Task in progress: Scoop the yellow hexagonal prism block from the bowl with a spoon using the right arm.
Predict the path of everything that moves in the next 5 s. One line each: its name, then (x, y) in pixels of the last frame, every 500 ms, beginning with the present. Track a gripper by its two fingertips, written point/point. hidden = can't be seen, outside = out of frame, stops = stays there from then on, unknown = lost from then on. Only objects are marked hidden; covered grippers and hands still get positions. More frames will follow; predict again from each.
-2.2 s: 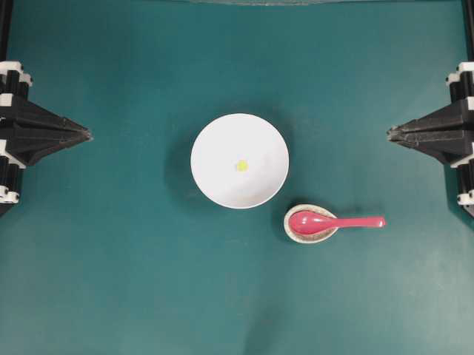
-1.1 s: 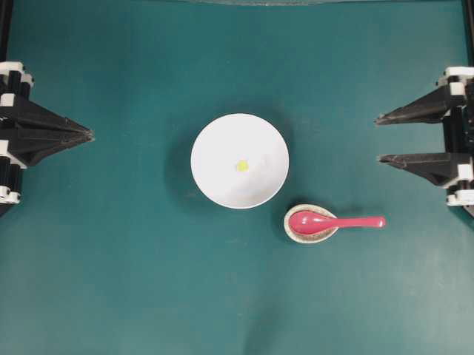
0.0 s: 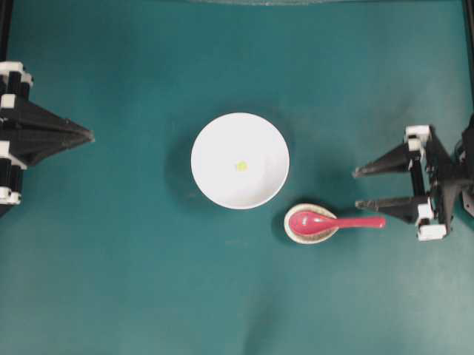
red spoon: (333, 223) (333, 223) (333, 223) (333, 223) (333, 223) (334, 223) (335, 214) (326, 189) (304, 156) (288, 144) (282, 137)
right gripper: (353, 174)/(355, 205) (339, 201)/(341, 230) (341, 205)/(342, 234) (342, 209)/(343, 237) (343, 213)/(343, 234) (344, 217)/(344, 231) (348, 207)/(348, 221) (343, 180)/(344, 195) (326, 146)/(324, 159) (307, 130)/(307, 140) (295, 126)/(297, 135)

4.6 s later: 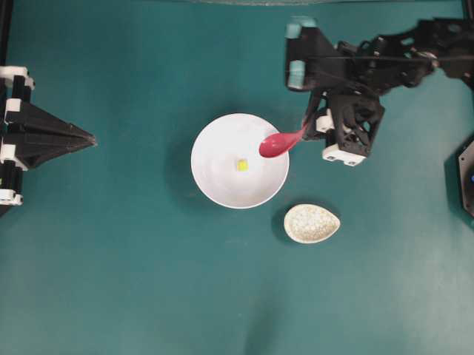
red spoon: (286, 142) (282, 136) (276, 144) (270, 153) (265, 157) (260, 160) (252, 165) (239, 162) (234, 161) stops
yellow hexagonal block: (241, 166) (241, 166) (241, 166) (241, 166) (238, 165) (235, 165) (221, 164) (207, 160) (200, 159) (216, 162) (216, 164)
right gripper: (304, 128)/(304, 138) (293, 126)/(295, 134) (287, 134)/(288, 142) (280, 143)/(282, 151) (275, 147)/(276, 155) (270, 152)/(271, 160) (267, 157)/(268, 165) (260, 154)/(260, 163) (257, 154)/(257, 163) stops

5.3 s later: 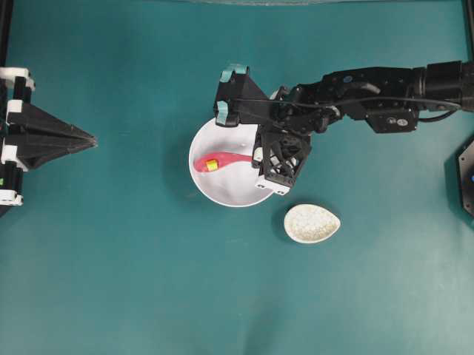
red spoon: (231, 161) (231, 158) (240, 150) (274, 156) (309, 186) (330, 215) (332, 227) stops
yellow hexagonal block: (212, 165) hidden (243, 165) stops
right gripper: (256, 155)/(256, 163) (256, 152)/(256, 159) (264, 144)/(264, 151) (298, 151)/(297, 159) (332, 185)/(330, 193) (353, 214)/(351, 223) (354, 226)/(352, 234) (354, 224)/(351, 236) (356, 217)/(353, 239) (352, 207)/(351, 226) (343, 197)/(344, 221)

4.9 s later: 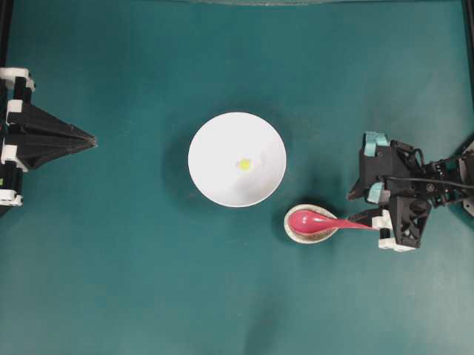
right gripper: (347, 197)/(347, 219) (330, 195)/(333, 225) (339, 197)/(346, 228) (344, 194)/(350, 224) (344, 204)/(347, 234) (344, 212)/(347, 239) (342, 212)/(344, 239) (341, 212)/(342, 237) (341, 214)/(341, 234) (341, 216)/(341, 231) (344, 216)/(344, 229)

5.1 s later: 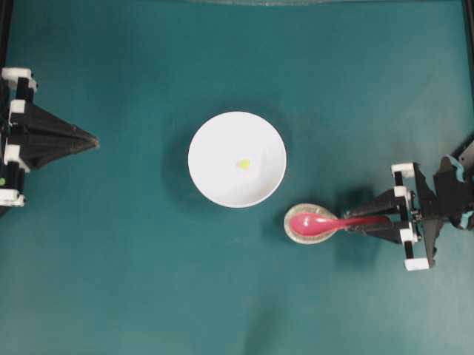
red spoon: (335, 223) (338, 194) (331, 166) (307, 151) (295, 150) (288, 145) (285, 140) (281, 143) (274, 148) (267, 154) (254, 156)
yellow hexagonal block: (244, 164) (244, 164) (244, 164) (244, 164) (244, 164) (244, 164) (244, 164) (244, 164) (241, 164) (236, 164) (224, 164)
right gripper: (344, 215)/(345, 229) (349, 186)/(349, 200) (345, 156)/(344, 170) (324, 140)/(322, 152) (308, 139)/(308, 149) (298, 134)/(299, 143) (295, 130)/(297, 138) (291, 132)/(293, 141) (284, 139)/(286, 147) (277, 145)/(279, 153) (267, 148)/(268, 156)

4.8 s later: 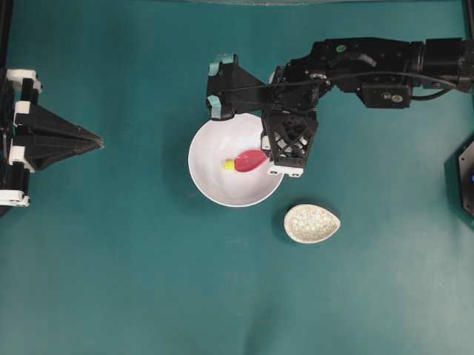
red spoon: (260, 158) (245, 156) (236, 157) (233, 159) (232, 160) (231, 160) (231, 158) (231, 152) (232, 144) (236, 137) (237, 135)
yellow hexagonal block: (230, 165) (214, 162) (206, 162) (211, 160) (211, 159) (212, 159) (212, 157) (212, 152) (212, 143) (215, 136) (216, 135)
right gripper: (272, 149)/(273, 158) (259, 148)/(259, 156) (254, 150)/(254, 159) (252, 154)/(252, 163) (251, 156)/(251, 165) (250, 156)/(250, 165) (249, 153)/(249, 161) (248, 145)/(248, 154) (249, 136)/(248, 145) (254, 127)/(253, 137) (255, 125)/(254, 135)

